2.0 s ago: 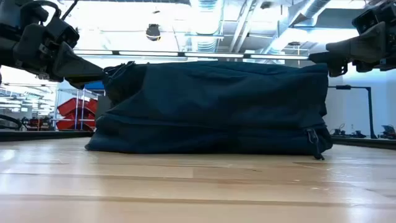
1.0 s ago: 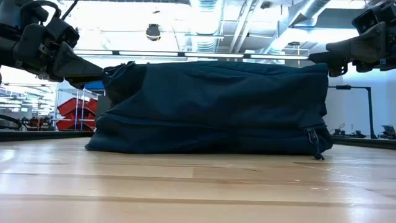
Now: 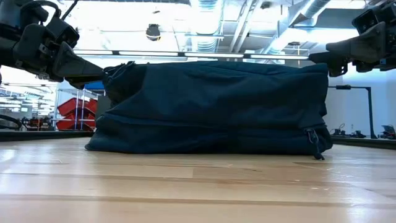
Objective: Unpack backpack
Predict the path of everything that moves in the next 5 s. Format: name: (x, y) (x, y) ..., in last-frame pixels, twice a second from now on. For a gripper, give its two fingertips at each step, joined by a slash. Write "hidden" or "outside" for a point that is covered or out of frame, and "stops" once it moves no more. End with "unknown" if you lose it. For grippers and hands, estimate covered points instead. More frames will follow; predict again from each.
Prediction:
robot's left gripper: (107, 79)/(103, 75) (107, 79)/(104, 75) (110, 71)/(106, 66) (110, 11)/(106, 2) outside outside outside outside outside (115, 44)/(113, 39) (100, 56)/(97, 52)
robot's right gripper: (324, 51)/(308, 60) (324, 51)/(308, 60) (326, 21)/(310, 34) outside outside outside outside outside outside outside outside

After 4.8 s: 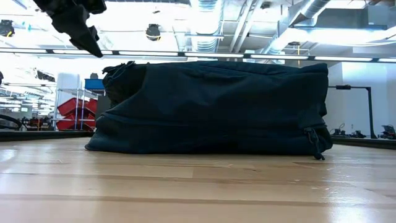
dark navy backpack: (213, 108) (213, 108) (213, 108) (213, 108) (213, 108) (213, 108) (215, 110) (219, 111) (223, 111) (228, 111) (228, 111)
robot's left gripper: (102, 56)/(98, 51) (107, 55)/(102, 53) (116, 48)/(109, 49) (138, 21)/(135, 17) (146, 8)/(145, 0) (134, 36)/(126, 22) (149, 89)/(146, 80) (165, 95)/(165, 95) (174, 78)/(174, 78) (151, 71)/(151, 65) (124, 81)/(123, 76)

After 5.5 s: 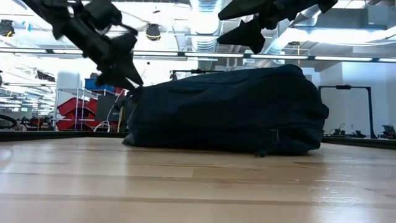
dark navy backpack: (228, 111) (228, 111) (234, 110) (236, 108) (228, 106) (220, 104) stops
robot's left gripper: (137, 88)/(142, 83) (151, 120)/(158, 108) (160, 97)/(160, 96) (160, 74)/(160, 74) (158, 75)/(158, 75) (167, 64)/(167, 64) (172, 56)/(172, 56) stops
robot's right gripper: (219, 19)/(218, 41) (222, 18)/(220, 41) (229, 36)/(227, 56) (276, 26)/(267, 50) (283, 78)/(283, 78) (244, 54)/(244, 54) (217, 17)/(217, 19) (174, 46)/(186, 67) (184, 37)/(198, 61) (180, 43)/(193, 66) (168, 49)/(178, 68)

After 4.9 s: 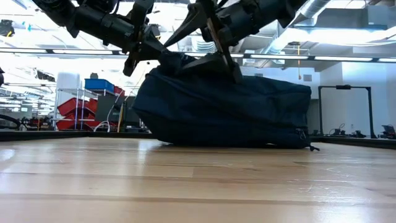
dark navy backpack: (220, 104) (220, 104) (220, 104) (220, 104) (220, 104) (219, 104) (215, 105) (210, 105) (200, 106) (191, 107) (190, 108)
robot's left gripper: (172, 56)/(172, 56) (172, 56)/(172, 56) (172, 56)/(172, 56) (172, 56)/(172, 56) (172, 56)/(172, 56) (171, 57)/(171, 57) (158, 79)/(158, 79) (141, 82)/(141, 82) (120, 80)/(120, 80) (129, 77)/(133, 71) (151, 27)/(152, 15)
robot's right gripper: (167, 47)/(179, 70) (172, 55)/(172, 55) (179, 55)/(181, 59) (184, 67)/(193, 81) (176, 58)/(186, 76) (179, 61)/(179, 62) (215, 40)/(215, 40) (286, 66)/(286, 66) (301, 71)/(301, 71) (292, 66)/(292, 66) (288, 64)/(288, 64)

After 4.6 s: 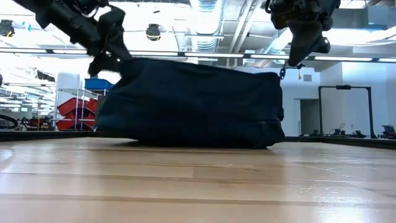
robot's left gripper: (134, 70)/(138, 62) (156, 24)/(155, 11) (188, 50)/(185, 46) (188, 78)/(183, 80) (191, 87)/(186, 92) (201, 76)/(200, 83) (216, 66)/(216, 66) (236, 51)/(237, 50) (243, 68)/(249, 68) (243, 65)/(249, 66) (242, 75)/(243, 75)
robot's right gripper: (291, 66)/(291, 66) (288, 64)/(288, 64) (282, 61)/(282, 61) (281, 61)/(282, 61) (274, 57)/(274, 57) (270, 52)/(270, 52) (269, 51)/(269, 51) (265, 46)/(265, 46) (265, 44)/(265, 44) (263, 32)/(263, 32) (273, 44)/(273, 44)

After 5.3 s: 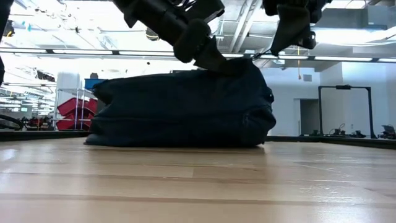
dark navy backpack: (183, 106) (178, 106) (173, 105) (173, 104) (173, 104) (171, 103) (167, 102) (163, 99) stops
robot's left gripper: (233, 76)/(233, 76) (219, 61)/(219, 61) (210, 72)/(210, 72) (215, 66)/(215, 66) (216, 66)/(216, 66) (205, 76)/(205, 76) (192, 61)/(192, 61) (169, 50)/(169, 50) (182, 53)/(182, 53) (184, 52)/(184, 52) (173, 54)/(173, 54)
robot's right gripper: (273, 53)/(273, 53) (270, 66)/(270, 66) (256, 44)/(258, 50) (237, 64)/(245, 77) (231, 65)/(235, 71) (243, 63)/(243, 63) (243, 67)/(243, 67) (243, 74)/(243, 74) (221, 52)/(223, 58) (210, 57)/(213, 66) (225, 79)/(225, 79)

